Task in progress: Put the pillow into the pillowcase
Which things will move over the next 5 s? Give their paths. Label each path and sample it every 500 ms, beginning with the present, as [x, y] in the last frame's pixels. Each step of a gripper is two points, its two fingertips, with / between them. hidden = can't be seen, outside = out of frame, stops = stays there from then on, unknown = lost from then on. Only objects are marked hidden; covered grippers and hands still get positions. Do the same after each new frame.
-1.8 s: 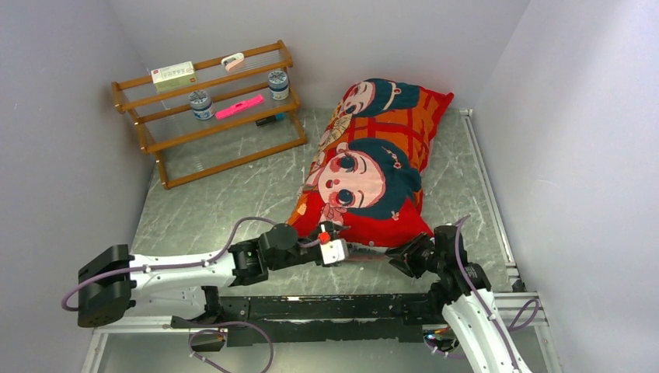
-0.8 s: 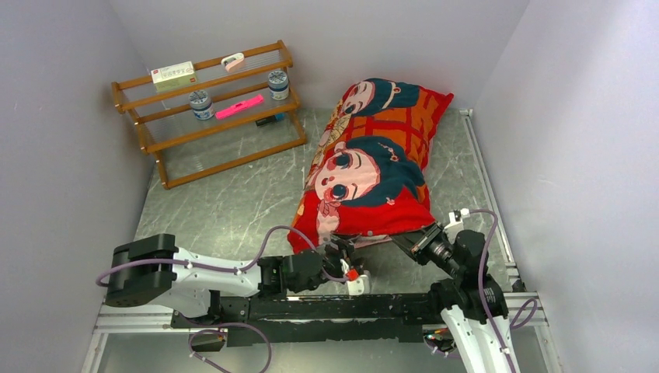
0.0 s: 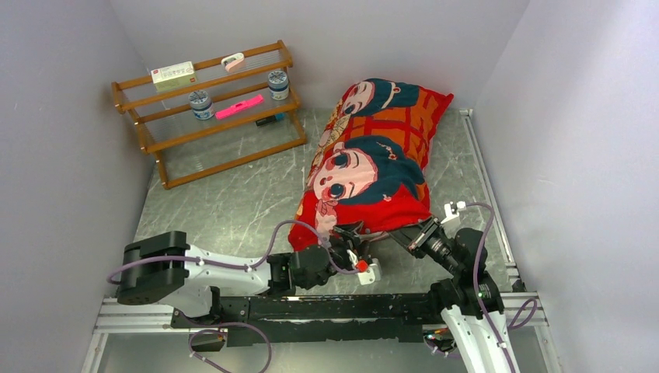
robot's left gripper: [364, 222]/[369, 239] [369, 230]/[369, 231] [362, 208]/[362, 208] [367, 217]/[367, 217] [368, 216]/[368, 217] [369, 215]/[369, 215] [370, 215]/[370, 216] [370, 215]/[370, 215] [368, 212]/[368, 212] [373, 218]/[373, 218] [370, 218]/[370, 219]
robot's right gripper: [388, 228]/[388, 228] [389, 226]/[389, 226] [389, 228]/[392, 233] [392, 249]/[396, 256] [390, 250]/[393, 257] [386, 249]/[390, 256] [371, 259]/[375, 264] [374, 257]/[379, 262] [379, 245]/[379, 245] [379, 213]/[379, 213] [379, 211]/[379, 211]

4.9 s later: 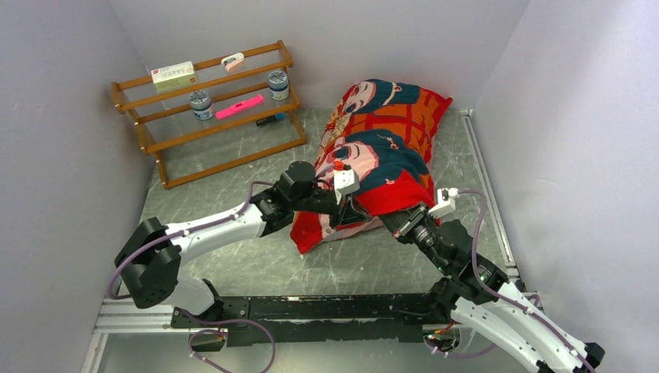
robot's left gripper: [370, 218]/[370, 219] [364, 214]/[364, 220] [358, 210]/[360, 228] [367, 218]/[371, 249] [359, 208]/[373, 235] [361, 205]/[373, 228] [364, 198]/[374, 219] [367, 201]/[372, 213] [368, 203]/[371, 209] stops

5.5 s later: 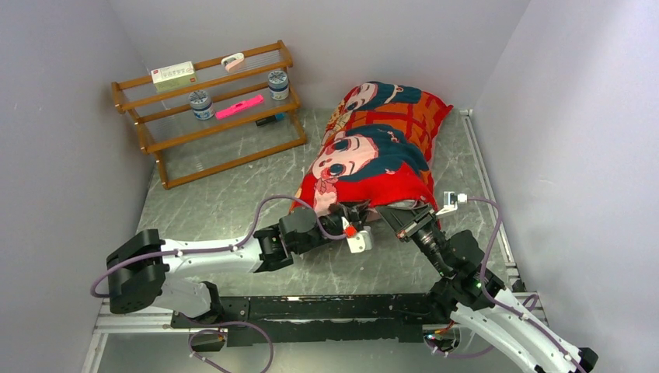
robot's left gripper: [370, 200]/[371, 206] [367, 194]/[372, 210] [371, 201]/[372, 203] [369, 192]/[373, 207] [369, 185]/[376, 208] [362, 182]/[370, 208] [357, 191]/[362, 212] [354, 182]/[360, 203] [360, 192]/[364, 212] [364, 200]/[367, 216] [363, 216]/[363, 216]

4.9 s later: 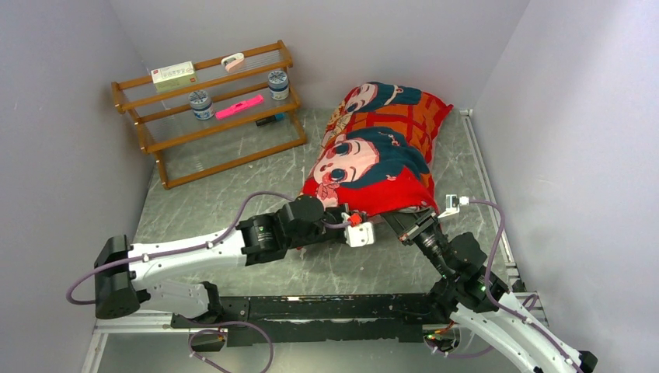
robot's left gripper: [366, 216]/[366, 216] [363, 216]/[363, 217] [365, 213]/[366, 220] [354, 204]/[360, 231] [362, 205]/[372, 227] [366, 207]/[378, 227] [368, 204]/[378, 221] [368, 206]/[377, 222] [370, 207]/[376, 217] [373, 212]/[373, 212] [363, 206]/[373, 225]

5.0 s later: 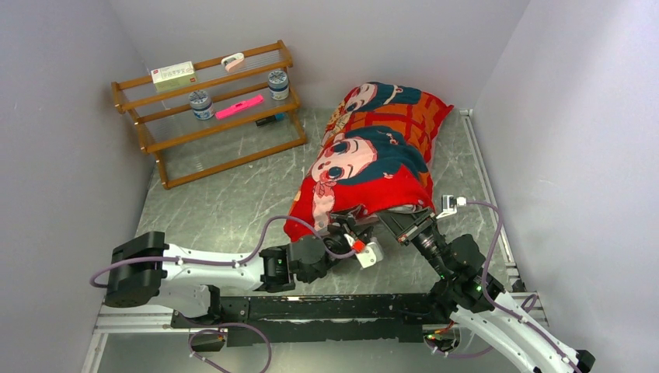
robot's left gripper: [362, 206]/[373, 225] [359, 199]/[370, 216] [369, 208]/[370, 209] [368, 207]/[368, 208] [362, 208]/[363, 209] [361, 204]/[362, 207] [360, 195]/[367, 217] [357, 190]/[368, 216] [351, 190]/[360, 218] [357, 195]/[363, 220] [359, 204]/[359, 206]

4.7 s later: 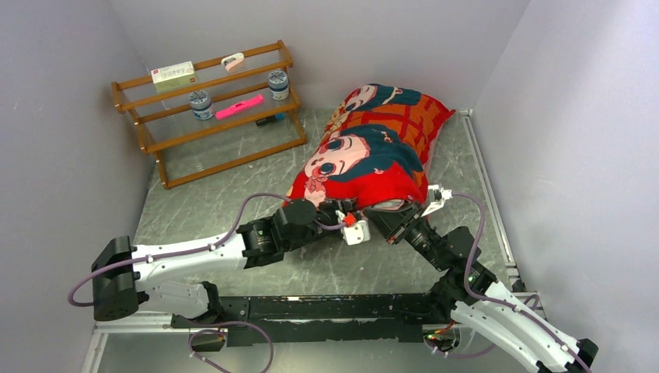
robot's left gripper: [358, 199]/[360, 210] [359, 204]/[359, 206] [352, 201]/[353, 203] [345, 197]/[346, 200] [340, 195]/[340, 198] [340, 195]/[341, 198] [339, 195]/[340, 197] [334, 185]/[340, 203] [330, 181]/[338, 214] [333, 188]/[342, 215] [337, 190]/[344, 206]
robot's right gripper: [365, 209]/[365, 209] [367, 208]/[367, 208] [366, 202]/[368, 200] [366, 208]/[376, 195] [346, 207]/[357, 180] [339, 206]/[342, 186] [342, 201]/[344, 190] [345, 198]/[345, 197] stops

